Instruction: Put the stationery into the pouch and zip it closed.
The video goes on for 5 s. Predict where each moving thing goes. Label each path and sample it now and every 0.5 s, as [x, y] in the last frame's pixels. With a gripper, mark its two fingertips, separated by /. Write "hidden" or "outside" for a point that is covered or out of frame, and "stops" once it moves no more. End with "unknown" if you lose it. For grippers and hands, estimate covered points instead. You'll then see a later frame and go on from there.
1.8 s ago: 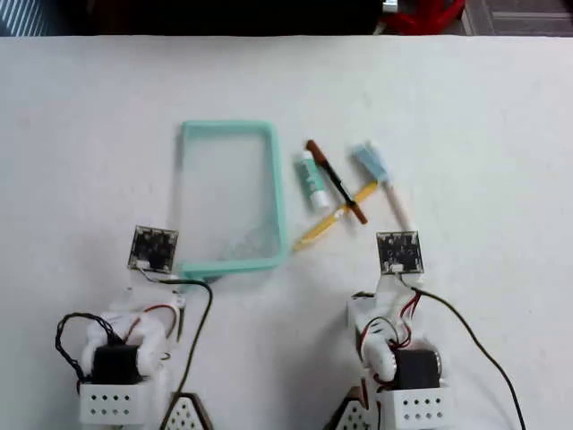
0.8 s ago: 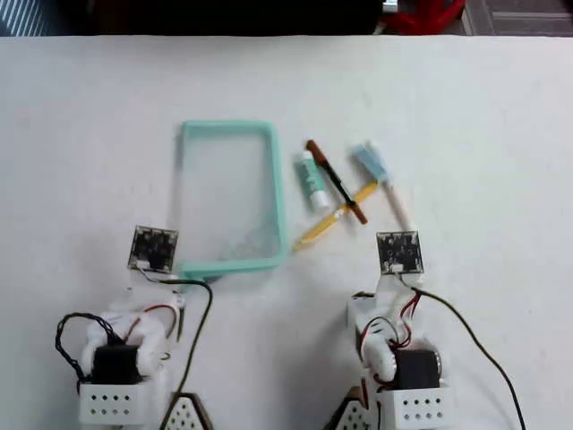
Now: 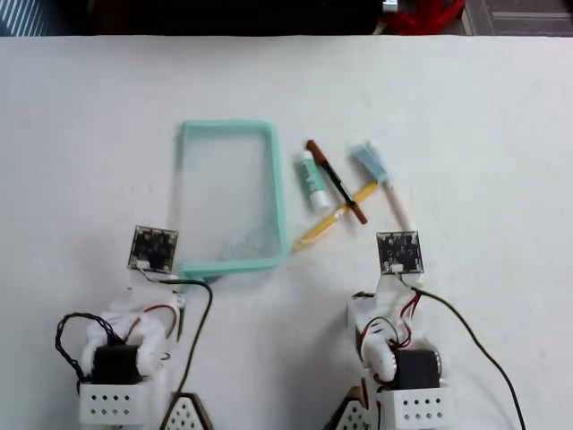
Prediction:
left gripper: [150, 283]/[162, 285] [150, 283]/[162, 285] [167, 249]/[186, 265] [135, 216]/[168, 230] [157, 254]/[181, 279] [151, 248]/[176, 275] [163, 232]/[184, 266] [181, 231]/[200, 266] [187, 236]/[204, 272] [174, 240]/[198, 271] [146, 220]/[192, 243]

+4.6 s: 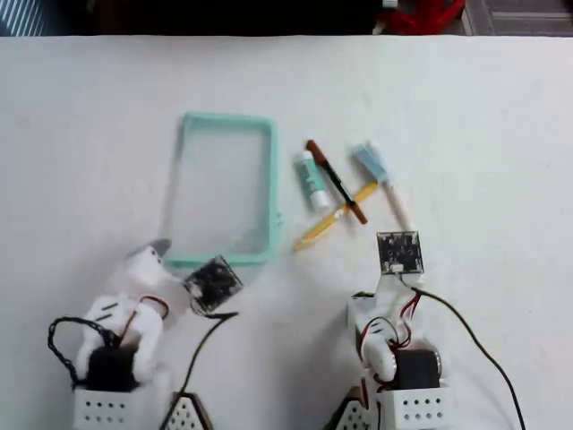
translucent mesh pouch with teal zipper: [224, 189] [224, 189] [224, 189] [224, 189] [224, 189] [224, 189] [224, 189] [224, 189] [224, 188] [225, 179] [226, 167]
left gripper: [171, 240]/[196, 271] [146, 221]/[193, 240] [141, 222]/[192, 225] [130, 222]/[181, 218] [131, 220]/[182, 215] [139, 214]/[184, 219] [155, 203]/[183, 232] [170, 221]/[198, 250] [186, 221]/[212, 253] [189, 221]/[211, 247] [195, 217]/[202, 229]
right gripper: [360, 293]/[396, 288] [357, 293]/[392, 288] [336, 297]/[373, 285] [329, 266]/[372, 246] [335, 210]/[382, 188] [311, 205]/[354, 182] [323, 205]/[363, 185] [338, 197]/[380, 183] [363, 191]/[403, 187] stops

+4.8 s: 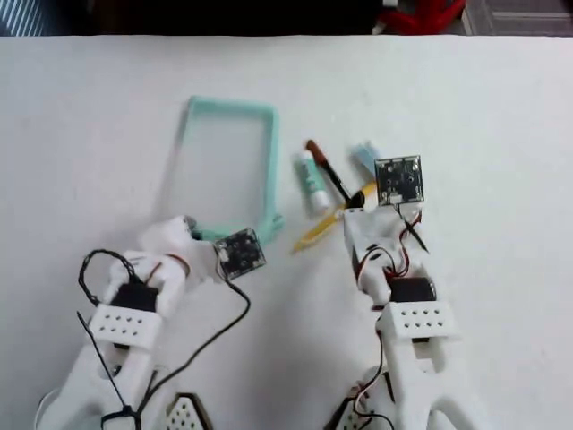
translucent mesh pouch with teal zipper: [226, 170] [226, 161] [204, 193] [180, 191] [193, 191] [204, 196] [200, 206] [197, 213] [186, 212] [177, 211] [176, 211]
left gripper: [194, 222]/[202, 236] [195, 210]/[201, 219] [184, 183]/[189, 193] [172, 144]/[180, 152] [184, 155]/[194, 163] [194, 172]/[206, 179] [195, 176]/[207, 182] [196, 179]/[209, 185] [161, 178]/[174, 182] [133, 175]/[145, 179] [130, 169]/[143, 172]
right gripper: [361, 191]/[401, 187] [361, 191]/[401, 187] [361, 191]/[401, 187] [361, 191]/[401, 187] [361, 191]/[401, 187] [361, 191]/[401, 187] [361, 191]/[401, 187] [356, 191]/[397, 186] [317, 191]/[365, 170] [276, 201]/[331, 162] [228, 246]/[282, 187]

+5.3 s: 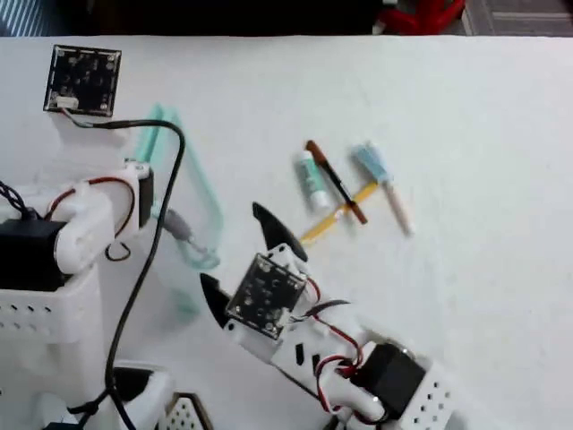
translucent mesh pouch with teal zipper: [176, 211] [177, 212] [177, 212] [176, 208] [178, 210] [181, 214] [163, 229] [180, 217] [197, 206] [161, 216] [113, 215]
left gripper: [129, 166]/[141, 168] [137, 168]/[149, 169] [137, 168]/[149, 169] [134, 165]/[147, 167] [142, 166]/[154, 168] [155, 165]/[162, 168] [122, 181]/[133, 186] [126, 195]/[164, 201] [131, 209]/[194, 216] [141, 222]/[202, 234] [126, 221]/[183, 231]
right gripper: [200, 273]/[253, 202] [166, 257]/[208, 195] [156, 228]/[167, 216] [151, 212]/[164, 202] [173, 200]/[184, 189] [194, 192]/[206, 181] [183, 172]/[196, 161] [183, 165]/[197, 154] [184, 159]/[197, 147] [150, 148]/[165, 136] [109, 157]/[124, 143]

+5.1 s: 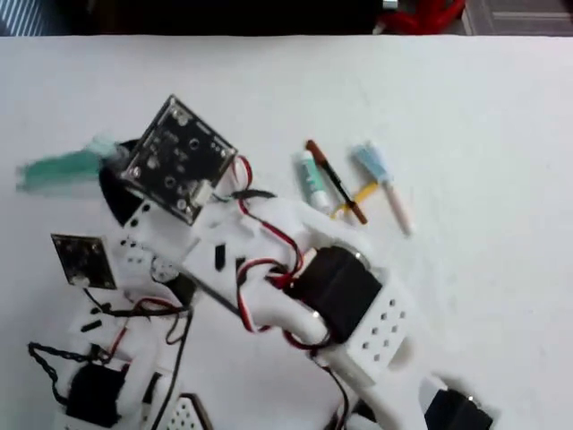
translucent mesh pouch with teal zipper: [103, 215] [82, 175] [215, 175] [205, 242] [174, 219] [178, 185] [163, 125] [179, 175] [184, 189] [182, 202] [174, 206]
left gripper: [123, 221]/[179, 230] [122, 200]/[177, 193] [82, 192]/[140, 175] [69, 188]/[127, 172] [36, 199]/[103, 172] [96, 207]/[163, 196] [116, 203]/[173, 206] [100, 194]/[154, 188] [110, 192]/[174, 198] [115, 197]/[184, 210] [110, 198]/[178, 212]
right gripper: [101, 159]/[116, 144] [149, 117]/[164, 104] [170, 136]/[184, 124] [146, 169]/[162, 154] [153, 140]/[168, 126] [125, 124]/[138, 112] [86, 122]/[101, 108] [93, 154]/[107, 141] [124, 152]/[136, 140] [144, 147]/[156, 135] [141, 158]/[152, 146]

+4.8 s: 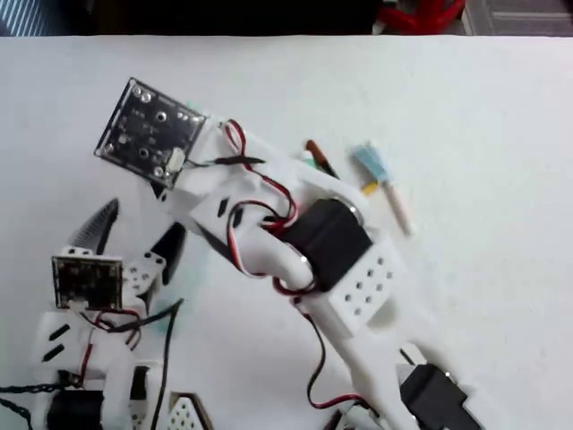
translucent mesh pouch with teal zipper: [177, 211] [168, 200] [159, 190] [148, 201] [146, 198] [155, 190] [165, 185] [172, 185] [175, 186] [179, 188] [180, 187]
left gripper: [117, 198]/[184, 215] [100, 198]/[167, 206] [82, 197]/[150, 198] [89, 199]/[156, 202] [100, 201]/[162, 206] [119, 203]/[168, 208] [140, 205]/[171, 208] [151, 207]/[174, 209] [156, 209]/[177, 211] [160, 210]/[180, 213] [161, 210]/[180, 213]
right gripper: [142, 155]/[154, 143] [139, 163]/[149, 150] [135, 170]/[144, 158] [134, 192]/[142, 178] [134, 210]/[142, 195] [158, 183]/[166, 170] [197, 129]/[206, 118] [221, 108]/[231, 99] [236, 110]/[246, 101] [251, 111]/[260, 103] [245, 159]/[265, 117]

